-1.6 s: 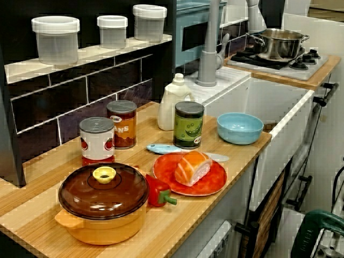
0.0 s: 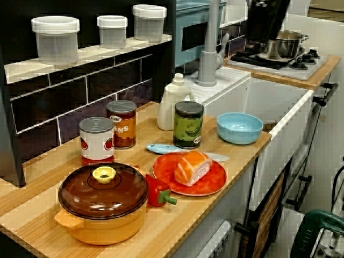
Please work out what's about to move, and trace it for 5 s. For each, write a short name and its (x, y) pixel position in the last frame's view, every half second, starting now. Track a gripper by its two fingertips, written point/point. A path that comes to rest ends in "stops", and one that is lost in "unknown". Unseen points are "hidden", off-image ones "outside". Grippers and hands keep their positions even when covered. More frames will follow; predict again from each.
black robot gripper: (256, 41)/(269, 39) (233, 46)/(244, 43) (209, 51)/(219, 47) (202, 57)/(205, 52) (204, 64)/(198, 58) (208, 73)/(195, 66) (204, 76)/(190, 69) (199, 78)/(184, 70) (193, 79)/(178, 71) (193, 84)/(177, 76) (192, 89)/(176, 80)

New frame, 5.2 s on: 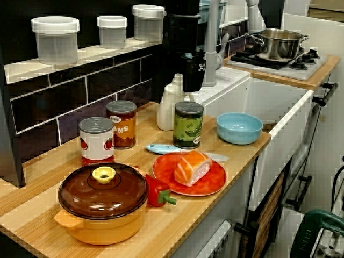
white toy milk jug: (176, 104) (177, 104) (179, 105) (179, 105) (179, 105) (181, 94) (186, 75) (190, 56) (193, 42) (186, 29) (172, 17)
black robot gripper: (192, 91)/(176, 82) (191, 96)/(174, 86) (191, 101)/(171, 91) (190, 101)/(172, 92) (189, 99)/(175, 92) (191, 87)/(178, 81) (195, 68)/(182, 62) (198, 49)/(186, 44) (201, 34)/(189, 30) (194, 22)/(182, 19) (181, 12)/(168, 10)

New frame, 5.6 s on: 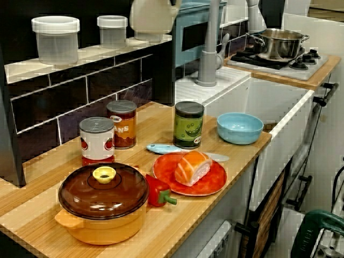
white toy milk jug: (155, 3) (139, 8) (122, 14) (108, 18) (105, 21) (103, 23) (102, 23) (104, 22) (106, 22) (109, 22) (128, 15)
black robot gripper: (164, 0)/(152, 0) (148, 2)/(135, 1) (132, 3)/(119, 1) (118, 5)/(106, 2) (112, 9)/(101, 5) (107, 12)/(98, 8) (104, 11)/(97, 7) (104, 13)/(99, 9) (105, 18)/(104, 13) (106, 23)/(109, 17) (125, 16)/(128, 12)

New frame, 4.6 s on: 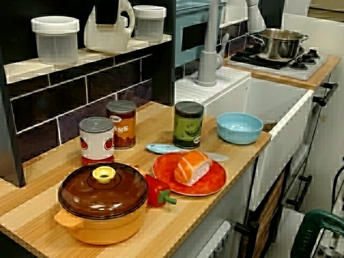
white toy milk jug: (109, 22) (132, 14) (155, 5) (165, 11) (167, 26) (174, 33) (182, 40) (187, 47) (190, 55) (194, 62) (200, 67)
black robot gripper: (106, 24)/(110, 18) (129, 14)/(133, 10) (152, 5)/(156, 3) (162, 10)/(166, 7) (163, 24)/(167, 18) (171, 32)/(174, 27) (179, 41)/(181, 35) (184, 50)/(186, 43) (187, 58)/(189, 51) (192, 65)/(192, 58) (198, 71)/(198, 63)

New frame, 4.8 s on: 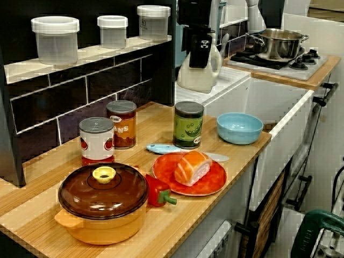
white toy milk jug: (199, 64) (202, 72) (204, 79) (206, 86) (206, 93) (206, 100) (206, 105) stops
black robot gripper: (197, 68)/(197, 60) (200, 75)/(199, 67) (202, 83)/(201, 74) (205, 90)/(203, 81) (206, 94)/(202, 85) (207, 98)/(202, 89) (209, 96)/(202, 87) (210, 88)/(203, 79) (223, 72)/(215, 64) (239, 55)/(231, 48) (251, 51)/(242, 44)

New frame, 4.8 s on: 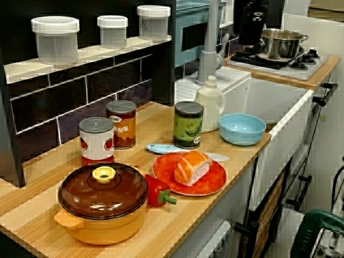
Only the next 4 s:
black robot gripper: (249, 45)/(241, 38) (254, 61)/(245, 53) (258, 78)/(249, 68) (263, 85)/(253, 74) (267, 86)/(258, 75) (269, 90)/(260, 79) (260, 107)/(251, 95) (256, 119)/(246, 107) (251, 132)/(240, 118)

